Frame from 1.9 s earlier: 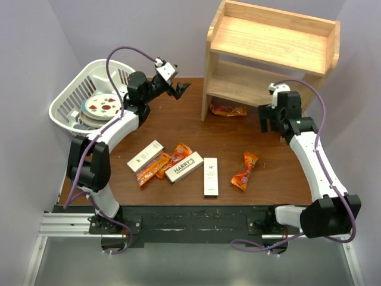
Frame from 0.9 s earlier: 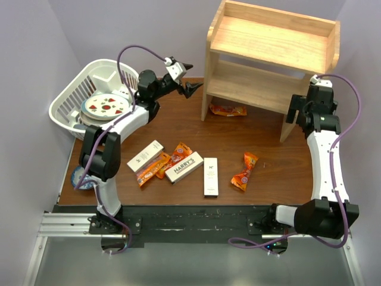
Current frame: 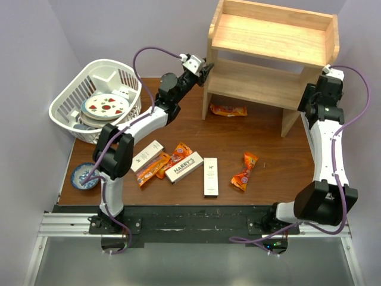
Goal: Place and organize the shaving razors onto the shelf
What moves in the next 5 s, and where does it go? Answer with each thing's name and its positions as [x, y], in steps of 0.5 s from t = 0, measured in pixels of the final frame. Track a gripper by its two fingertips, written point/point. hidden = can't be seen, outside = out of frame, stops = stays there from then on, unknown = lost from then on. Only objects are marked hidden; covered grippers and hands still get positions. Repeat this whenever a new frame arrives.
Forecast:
wooden shelf: [270, 65] [261, 59] [258, 56] stops
slim white H razor box: [211, 177] [211, 177] [211, 177] [211, 177] [211, 177] [211, 177] [211, 177] [212, 177] [209, 170] [212, 163] hidden
white Harry's razor box: [184, 167] [184, 167] [184, 167] [184, 167] [184, 167] [184, 167] [184, 167] [184, 167] [179, 171] stops
robot's left gripper: [208, 59]/[212, 62] [201, 55]/[205, 58] [193, 54]/[204, 61] [164, 69]/[184, 82] [166, 111]/[181, 124] [147, 111]/[165, 125] [128, 115]/[148, 124] [120, 113]/[141, 120] [123, 113]/[142, 119] [125, 111]/[144, 118] [141, 115]/[157, 124]
robot's right gripper: [308, 106]/[324, 111] [301, 90]/[312, 94] [300, 83]/[313, 87] [265, 107]/[284, 106] [218, 135]/[232, 127] [212, 158]/[228, 152] [200, 175]/[217, 170] [203, 174]/[221, 167] [205, 175]/[215, 169] [213, 167]/[212, 156] [224, 162]/[212, 150]

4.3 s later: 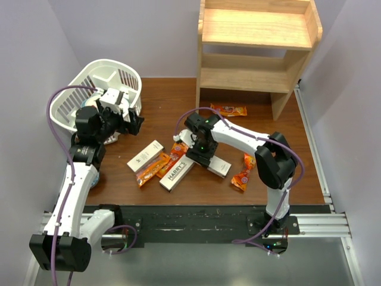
slim white H razor box: [212, 163] hidden [219, 162] [218, 162] [218, 162] [219, 162] [219, 161] [216, 160] [215, 154] hidden hidden
robot's left gripper: [123, 111]/[143, 117] [133, 111]/[150, 119] [165, 138]/[177, 146] [158, 137]/[172, 143] [147, 131]/[162, 136] [146, 129]/[161, 135] [145, 130]/[160, 136] [145, 130]/[160, 136] [145, 131]/[160, 136] [144, 127]/[159, 132] [146, 121]/[161, 126]
robot's right gripper: [206, 167]/[210, 156] [226, 169]/[213, 157] [208, 152]/[213, 133] [203, 163]/[221, 160] [206, 168]/[223, 169] [209, 169]/[225, 170] [208, 169]/[225, 169] [201, 169]/[221, 169] [204, 168]/[218, 167] [227, 141]/[240, 137] [249, 110]/[263, 108]

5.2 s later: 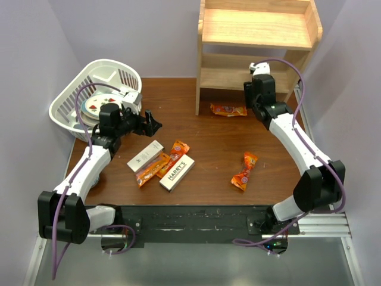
slim white H razor box: hidden hidden hidden [271, 80] [272, 80] [271, 80] [271, 78] [270, 75] [270, 71] stops
robot's left gripper: [146, 119]/[161, 124] [147, 119]/[161, 124] [147, 119]/[161, 124] [147, 119]/[162, 124] [147, 119]/[162, 124] [147, 119]/[162, 124] [147, 119]/[162, 124] [147, 119]/[162, 124] [147, 119]/[162, 124] [153, 126]/[167, 132] [151, 147]/[164, 157]
robot's right gripper: [253, 98]/[267, 97] [262, 83]/[276, 82] [263, 81]/[284, 81] [268, 77]/[291, 78] [269, 84]/[290, 87] [267, 87]/[287, 90] [268, 88]/[281, 90] [267, 84]/[280, 86] [266, 81]/[279, 83] [269, 87]/[292, 93] [251, 130]/[271, 130]

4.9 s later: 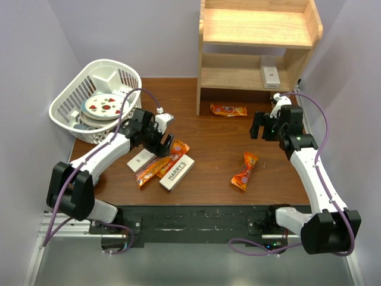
slim white H razor box: [145, 156] [145, 156] [149, 145] [174, 137] [207, 135] [210, 145] [210, 145] [210, 145] [209, 145] [211, 139] [229, 105]
robot's left gripper: [156, 145]/[168, 154] [137, 151]/[151, 162] [141, 150]/[149, 156] [168, 127]/[177, 131] [202, 135]/[211, 135] [189, 125]/[200, 121] [162, 127]/[174, 128] [145, 128]/[157, 126] [143, 132]/[155, 129] [143, 131]/[154, 128] [144, 123]/[155, 120]
robot's right gripper: [251, 130]/[271, 131] [248, 130]/[268, 130] [247, 131]/[266, 131] [248, 131]/[268, 132] [250, 139]/[270, 139] [237, 137]/[256, 135] [202, 150]/[222, 149] [200, 152]/[220, 153] [199, 154]/[217, 155] [206, 154]/[217, 152] [227, 122]/[240, 119]

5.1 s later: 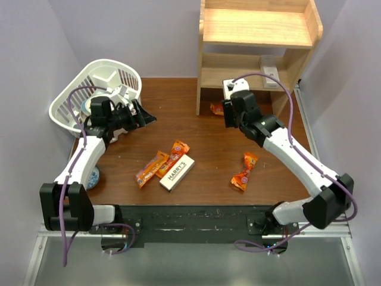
slim white H razor box: [232, 100] [240, 76] [242, 72] [243, 71] [245, 71] [246, 72] [247, 73] [248, 74] [248, 73] [248, 71] [248, 70]
robot's right gripper: [229, 117]/[242, 114] [234, 86]/[246, 85] [236, 82]/[248, 81] [239, 81]/[251, 80] [239, 82]/[251, 81] [241, 81]/[257, 80] [241, 83]/[262, 82] [242, 81]/[264, 80] [240, 84]/[261, 84] [241, 87]/[256, 86] [241, 85]/[253, 84]

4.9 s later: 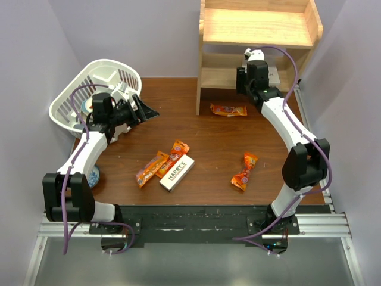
white Harry's razor box: [177, 173] [177, 173] [177, 173] [177, 173] [180, 174] [183, 170] [182, 171] [184, 168] [189, 155] [197, 138] [203, 119]
orange razor pack: [173, 159] [173, 159] [173, 159] [172, 159] [171, 160] [171, 160] [171, 160] [171, 160] [170, 158] [168, 155] [167, 153]
robot's left gripper: [148, 118]/[158, 113] [148, 119]/[158, 115] [169, 150]/[181, 160] [169, 173]/[180, 184] [177, 178]/[180, 183] [178, 170]/[179, 174] [177, 170]/[177, 174] [180, 166]/[179, 171] [176, 145]/[178, 154] [163, 118]/[173, 131] [161, 112]/[173, 123]
robot's right gripper: [241, 85]/[254, 84] [238, 84]/[259, 83] [248, 110]/[270, 108] [248, 124]/[270, 121] [235, 133]/[252, 121] [218, 170]/[215, 149] [204, 173]/[196, 154] [197, 171]/[192, 158] [199, 162]/[198, 155] [204, 147]/[208, 142] [213, 120]/[218, 119]

